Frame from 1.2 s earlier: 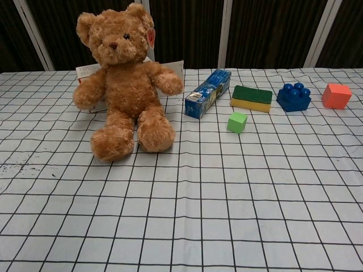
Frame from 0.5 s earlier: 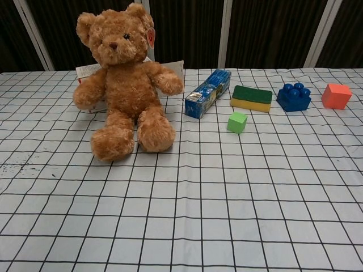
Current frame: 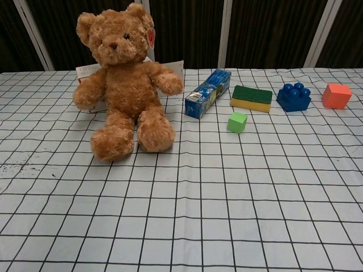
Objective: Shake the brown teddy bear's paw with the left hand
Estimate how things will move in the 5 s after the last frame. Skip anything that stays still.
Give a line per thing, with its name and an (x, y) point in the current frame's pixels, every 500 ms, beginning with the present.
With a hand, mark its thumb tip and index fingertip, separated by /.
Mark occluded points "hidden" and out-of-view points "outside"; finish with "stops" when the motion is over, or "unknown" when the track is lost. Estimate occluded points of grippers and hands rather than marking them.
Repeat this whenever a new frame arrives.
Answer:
robot hand with orange thumb: outside (12, 87)/(2, 76) (58, 107)/(53, 90) (73, 100)/(67, 85) (79, 95)/(70, 81) (84, 99)/(75, 86) (94, 101)/(82, 89) (95, 101)/(83, 90) (89, 99)/(80, 90) (85, 92)/(76, 84) (81, 88)/(71, 80)

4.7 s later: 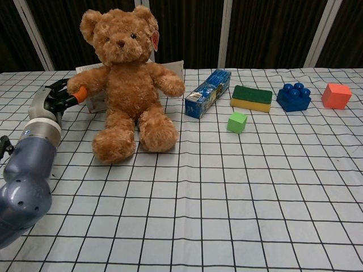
brown teddy bear: (128, 86) (125, 86) (123, 87) (116, 87) (121, 87) (115, 87) stops
robot hand with orange thumb: (84, 88)/(74, 80) (79, 88)/(70, 80) (77, 83)/(66, 75) (72, 88)/(62, 80) (76, 84)/(66, 75) (73, 92)/(64, 83) (74, 92)/(65, 83) (75, 89)/(65, 80) (75, 87)/(64, 76) (73, 79)/(42, 57) outside

